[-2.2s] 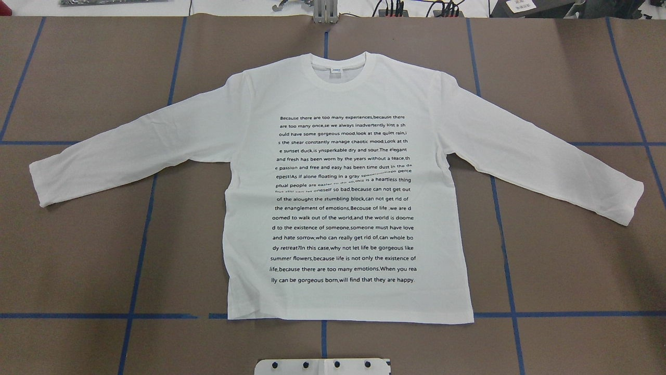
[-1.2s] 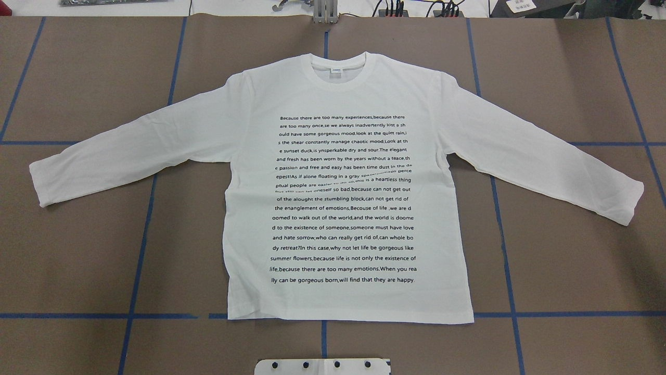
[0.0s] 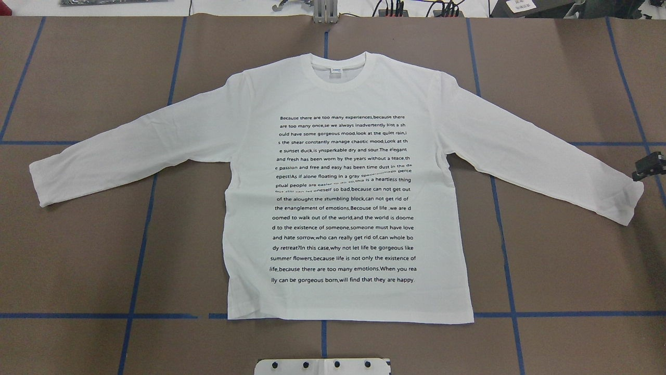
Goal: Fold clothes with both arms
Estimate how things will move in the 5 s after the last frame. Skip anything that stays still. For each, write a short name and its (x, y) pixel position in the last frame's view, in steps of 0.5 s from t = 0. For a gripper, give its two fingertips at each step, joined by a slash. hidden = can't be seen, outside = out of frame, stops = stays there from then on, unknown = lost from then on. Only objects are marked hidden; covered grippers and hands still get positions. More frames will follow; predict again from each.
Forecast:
white long-sleeved printed shirt: (341, 184) (341, 184) (341, 184) (341, 184) (340, 184) (333, 185) (324, 186) (316, 186) (312, 186) stops
robot's right gripper: (635, 178)/outside (628, 185)/(662, 187) (625, 185)/(656, 187) (631, 189)/(634, 190) (614, 177)/(615, 177) (546, 129)/(547, 129) (424, 99)/(425, 99) (317, 87)/(318, 88) (268, 109)/(269, 110) (251, 133)/(252, 134) (246, 135)/(247, 136)

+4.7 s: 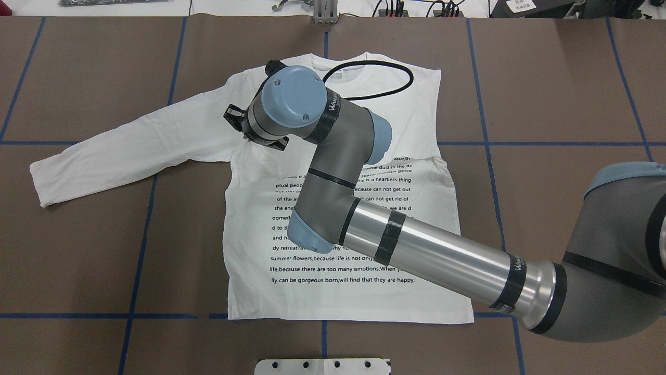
robot's left gripper: outside outside outside outside (3, 159)/(34, 157) (20, 165)/(49, 164) (22, 168)/(49, 167) (25, 171)/(50, 170) (29, 173)/(50, 172) (42, 167)/(43, 167) (80, 140)/(80, 140)
robot's right gripper: (248, 135)/(249, 136) (239, 132)/(249, 137) (227, 117)/(262, 139) (275, 89)/(308, 117) (310, 92)/(341, 119) (316, 95)/(346, 122) (317, 98)/(347, 124) (318, 98)/(348, 125) (318, 98)/(348, 125) (318, 98)/(348, 125) (335, 94)/(366, 121)

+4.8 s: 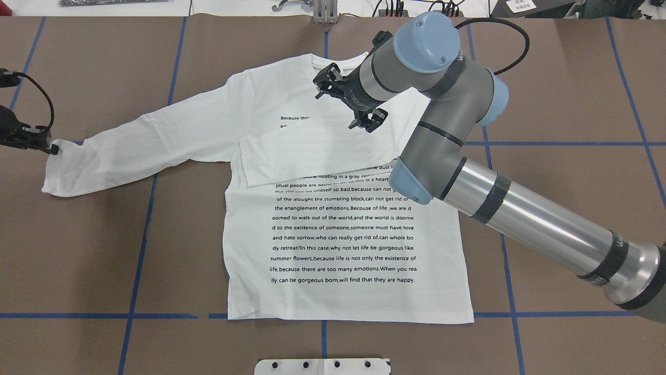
white long-sleeved printed shirt: (311, 186) (322, 188) (332, 190) (339, 192) (343, 194) stops
robot's left gripper: (58, 150)/(59, 150) (164, 131)/(165, 131) (295, 109)/(295, 109) (393, 108)/(394, 107) (421, 135)/(421, 135) (432, 139)/(433, 139) (432, 144)/(438, 141) (428, 151)/(455, 136) (367, 163)/(398, 152) (301, 169)/(333, 163) (294, 170)/(326, 164)
robot's right gripper: (322, 97)/(352, 124) (377, 89)/(408, 113) (439, 85)/(471, 105) (466, 82)/(498, 101) (490, 76)/(521, 95) (495, 78)/(526, 97) (496, 81)/(528, 99) (490, 95)/(522, 114) (470, 168)/(502, 189) (446, 253)/(482, 278) (445, 288)/(477, 313)

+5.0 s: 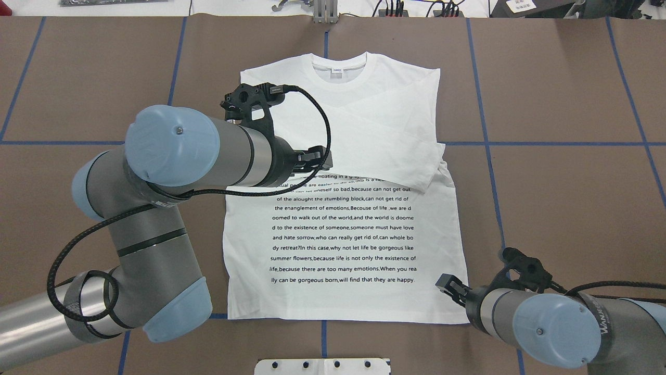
robot's left gripper: (295, 169)/(327, 164) (293, 171)/(325, 165) (292, 170)/(324, 164) (287, 170)/(319, 164) (286, 171)/(318, 165) (283, 172)/(315, 166) (265, 187)/(296, 180) (242, 245)/(271, 232) (228, 294)/(256, 281) (221, 312)/(247, 300) (220, 317)/(242, 307)
robot's right gripper: (444, 287)/(477, 312) (452, 296)/(480, 319) (454, 303)/(478, 323) (456, 309)/(476, 326) (459, 315)/(472, 326) (464, 320)/(464, 320) stops

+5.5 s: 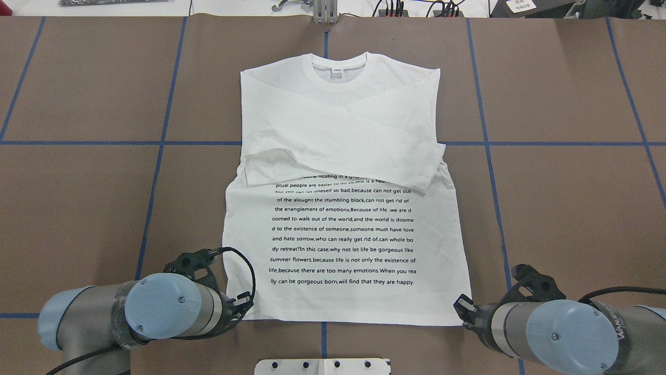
white long-sleeved printed shirt: (344, 195) (344, 195) (342, 198) (343, 207) (349, 216) (352, 204) (353, 185) (352, 168) (351, 151) (349, 144) (347, 140)
robot's left gripper: (225, 318)/(239, 312) (230, 315)/(230, 315) (211, 318)/(212, 318) (211, 323)/(212, 323) (224, 335)/(224, 335) (257, 286)/(257, 286) (265, 203)/(266, 203) (270, 147)/(270, 147) (261, 111)/(261, 111) (251, 88)/(252, 88) (239, 81)/(240, 81)
robot's right gripper: (467, 322)/(467, 322) (467, 323)/(467, 323) (468, 325)/(468, 325) (472, 339)/(472, 339) (490, 353)/(490, 353) (486, 303)/(486, 303) (470, 211)/(470, 211) (464, 132)/(464, 132) (466, 99)/(466, 99) (455, 84)/(455, 84) (452, 83)/(452, 83)

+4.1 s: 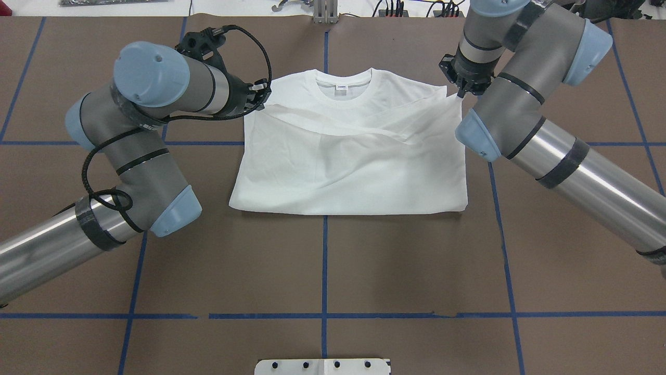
white long-sleeved printed shirt: (351, 147) (348, 143) (346, 139) stops
robot's left gripper: (260, 105)/(261, 105) (247, 84)/(247, 84) (239, 80)/(239, 80) (237, 74)/(237, 74) (236, 70)/(236, 70) (229, 72)/(242, 67) (216, 61)/(235, 53) (212, 60)/(231, 53) (211, 61)/(230, 53) stops
robot's right gripper: (462, 94)/(462, 94) (454, 84)/(454, 84) (452, 83)/(452, 83) (453, 84)/(453, 84) (451, 84)/(451, 84) (447, 81)/(452, 83) (441, 69)/(469, 84) (450, 120)/(480, 146) (439, 168)/(463, 195) (441, 181)/(455, 196) (445, 189)/(445, 190)

